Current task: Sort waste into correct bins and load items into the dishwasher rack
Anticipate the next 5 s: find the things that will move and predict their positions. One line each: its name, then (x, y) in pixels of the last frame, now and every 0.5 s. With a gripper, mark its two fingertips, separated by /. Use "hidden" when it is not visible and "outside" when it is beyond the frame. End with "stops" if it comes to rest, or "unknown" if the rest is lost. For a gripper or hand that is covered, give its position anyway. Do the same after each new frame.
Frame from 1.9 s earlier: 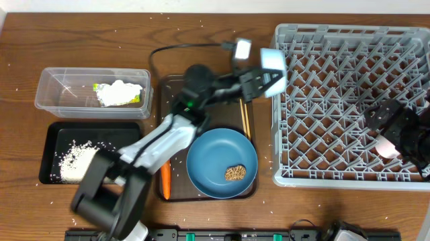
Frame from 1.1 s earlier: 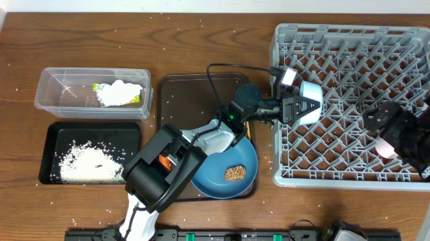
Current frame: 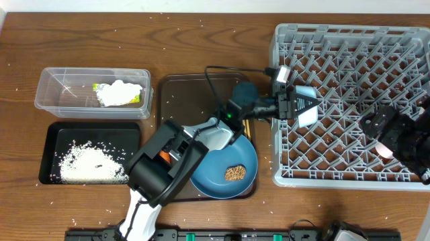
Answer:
small light blue bowl: (306, 106) (300, 108) (295, 109) stops
blue plate: (222, 163) (222, 163) (222, 163) (222, 163) (222, 163) (222, 163) (222, 163) (221, 163) (214, 146) (208, 120) (207, 120)
brown mushroom piece: (235, 173) (235, 173) (235, 173) (235, 173) (235, 173) (235, 173) (235, 173) (235, 172) (228, 155) (222, 126) (222, 126)
robot's left gripper: (311, 100)/(317, 102) (282, 91)/(289, 90) (265, 84)/(269, 84) (244, 61)/(252, 62) (182, 119)/(213, 118) (186, 150)/(208, 156) (187, 146)/(205, 151) (191, 142)/(201, 146) (182, 127)/(185, 128) (170, 132)/(178, 132) (171, 129)/(186, 130)

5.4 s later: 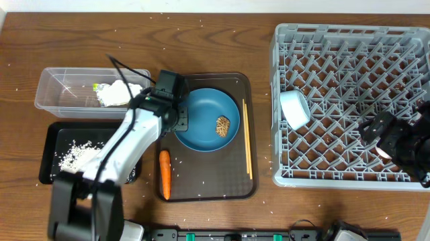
blue plate: (207, 120) (209, 120) (203, 129) (201, 121) (206, 123) (209, 126) (201, 124) (164, 124) (107, 131) (73, 123) (73, 121)
brown mushroom piece: (222, 126) (224, 127) (217, 138) (217, 130) (224, 131) (228, 134) (217, 133) (202, 131) hidden hidden hidden
robot's left gripper: (168, 121)/(183, 122) (177, 123)/(179, 123) (170, 126)/(171, 126) (160, 113)/(161, 113) (176, 124)/(177, 124) (175, 131)/(183, 131) (178, 131)/(178, 131) (130, 124)/(131, 124) (70, 138)/(71, 138) (59, 127)/(60, 127) (60, 126)/(61, 126)

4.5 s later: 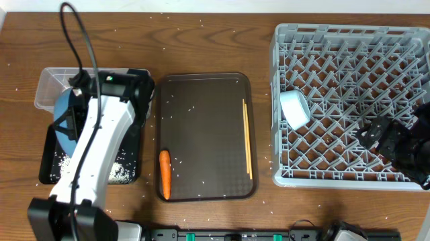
blue plate: (73, 123) (73, 121) (69, 124) (135, 102) (213, 86) (253, 107) (256, 108) (278, 107) (337, 103) (376, 92) (394, 75)
robot's left gripper: (59, 127)/(60, 127) (60, 126)/(61, 126) (57, 130)/(58, 130) (64, 119)/(65, 119) (182, 81)/(183, 81) (212, 93)/(213, 93) (221, 94)/(222, 95) (214, 91)/(227, 97) (207, 85)/(231, 96) (203, 90)/(227, 101) (201, 96)/(225, 107)
robot's right gripper: (359, 133)/(394, 157) (359, 133)/(394, 157) (359, 133)/(394, 157) (359, 133)/(394, 156) (326, 119)/(349, 120) (297, 122)/(313, 105) (273, 108)/(285, 99) (274, 99)/(277, 97) (352, 113)/(357, 114) outside (429, 73)/outside

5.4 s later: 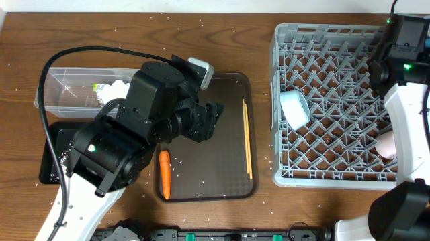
blue plate: (400, 60) (393, 65) hidden hidden hidden (387, 68) stops
orange carrot: (165, 174) (165, 174) (165, 174) (165, 174) (165, 174) (165, 174) (165, 174) (165, 174) (165, 174) (162, 174) (143, 169)
robot's left gripper: (200, 97)/(224, 108) (201, 97)/(225, 108) (201, 100)/(224, 111) (200, 101)/(224, 112) (199, 102)/(222, 113) (184, 98)/(209, 109) (145, 130)/(171, 134) (157, 165)/(177, 165) (161, 171)/(177, 170) (165, 174)/(171, 174) (140, 149)/(147, 146)
robot's right gripper: outside (420, 55)/(424, 53) (419, 57)/(423, 56) (415, 59)/(421, 58) (397, 64)/(424, 57) (350, 63)/(382, 50) (323, 91)/(357, 91) (313, 120)/(340, 120) stops

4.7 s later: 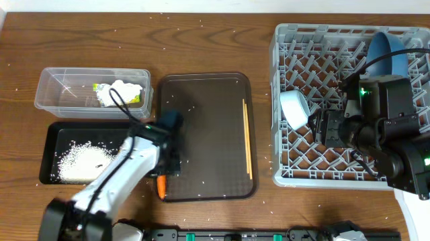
orange carrot: (161, 173) (132, 165) (103, 157) (102, 157) (101, 156) (101, 156) (101, 156) (101, 156) hidden hidden hidden
robot's left gripper: (160, 170)/(166, 169) (114, 146)/(120, 142) (95, 157)/(104, 145) (142, 121)/(158, 117) (226, 129)/(241, 132) (236, 135)/(247, 137) (235, 133)/(243, 135) (237, 138)/(245, 141) (238, 137)/(246, 139) (216, 132)/(225, 133) (141, 123)/(164, 119)
robot's right gripper: (311, 119)/(338, 120) (311, 119)/(338, 120) (310, 121)/(338, 122) (310, 121)/(339, 122) (310, 120)/(339, 124) (310, 123)/(340, 127) (310, 123)/(340, 127) (310, 123)/(340, 127) (310, 125)/(340, 129) (311, 126)/(341, 131) (262, 131)/(283, 130)

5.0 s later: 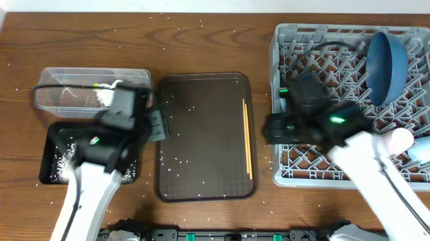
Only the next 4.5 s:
wooden chopstick: (245, 137) (243, 137) (240, 137) (239, 136) (268, 121) (327, 101) (348, 104) (341, 105) (333, 107) (330, 107)
robot's left gripper: (141, 123)/(164, 119) (119, 131)/(156, 123) stops
robot's right gripper: (262, 131)/(283, 130) (236, 144)/(249, 143) (233, 145)/(244, 145) (238, 142)/(238, 142) (249, 125)/(249, 125) (350, 103)/(350, 103) (348, 111)/(348, 111) (320, 107)/(331, 107) (245, 133)/(253, 132) (242, 139)/(248, 139)

